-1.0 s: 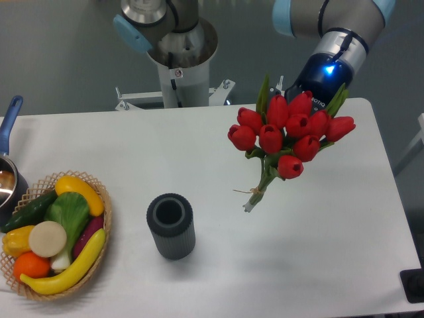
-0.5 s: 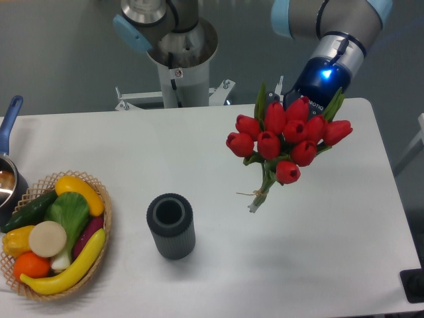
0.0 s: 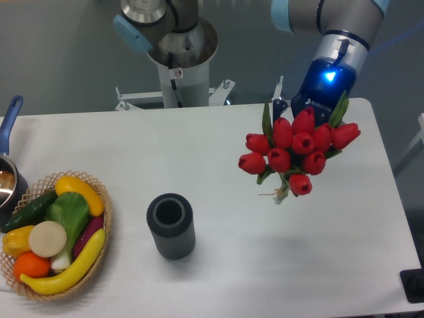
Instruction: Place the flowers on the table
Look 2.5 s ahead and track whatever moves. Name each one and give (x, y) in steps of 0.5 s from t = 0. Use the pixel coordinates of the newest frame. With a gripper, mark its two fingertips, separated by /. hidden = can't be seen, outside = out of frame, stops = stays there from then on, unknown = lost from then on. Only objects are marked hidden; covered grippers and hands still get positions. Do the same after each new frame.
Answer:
red tulip bouquet: (296, 152) (291, 169) (284, 185) (286, 198) (287, 217) (287, 236)
gripper: (302, 175)/(279, 165) (310, 176)/(288, 170) (299, 185)/(281, 179) (308, 189)/(293, 181) (323, 200)/(309, 191) (342, 207)/(308, 189)

